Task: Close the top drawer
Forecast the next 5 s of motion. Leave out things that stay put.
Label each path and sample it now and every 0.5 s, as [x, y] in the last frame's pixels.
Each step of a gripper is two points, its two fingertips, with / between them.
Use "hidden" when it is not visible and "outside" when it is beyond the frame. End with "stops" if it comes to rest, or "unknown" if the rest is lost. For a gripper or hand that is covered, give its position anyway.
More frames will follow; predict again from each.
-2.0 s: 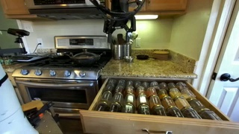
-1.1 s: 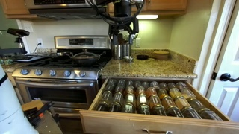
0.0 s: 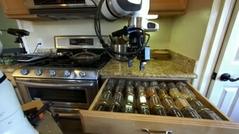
wooden spice drawer: [151, 109] [151, 109] [151, 109] [151, 109] [151, 109] [151, 109] [151, 109] [151, 107] [150, 104] [150, 102] [150, 99]
gripper: [142, 70]/[131, 67] [139, 83]/[133, 78] [136, 103]/[132, 94] [135, 114]/[133, 102] [135, 115]/[132, 103] [135, 118]/[134, 105] [134, 119]/[133, 106] [134, 119]/[134, 105] [134, 109]/[134, 97] [140, 98]/[137, 88] [147, 90]/[143, 82]

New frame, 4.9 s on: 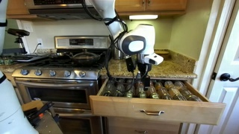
gripper: [146, 90]/[143, 82] [146, 93]/[142, 85] [146, 93]/[142, 85] [141, 96]/[137, 88] [130, 97]/[129, 90] [122, 95]/[122, 89] [123, 98]/[124, 92] [132, 101]/[132, 93] [133, 101]/[133, 92] [133, 100]/[133, 92] [131, 104]/[132, 95]

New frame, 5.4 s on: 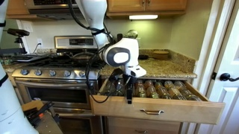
wooden spice drawer: [150, 99] [149, 97] [149, 94] [148, 92] [148, 89] stops
gripper: [130, 103]/[131, 94] [130, 100]/[130, 91] [131, 94]/[130, 86] [131, 90]/[131, 82] [132, 88]/[131, 80] [128, 85]/[127, 79] [122, 80]/[122, 78] [120, 86]/[120, 86] [123, 88]/[123, 88] [126, 87]/[126, 87] [127, 86]/[127, 86]

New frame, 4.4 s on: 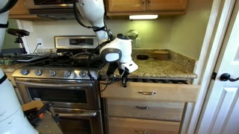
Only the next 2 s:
gripper: [125, 87]/[125, 86] [127, 87]/[127, 86] [127, 84]/[127, 84] [123, 84]/[123, 81] [117, 84]/[117, 78]

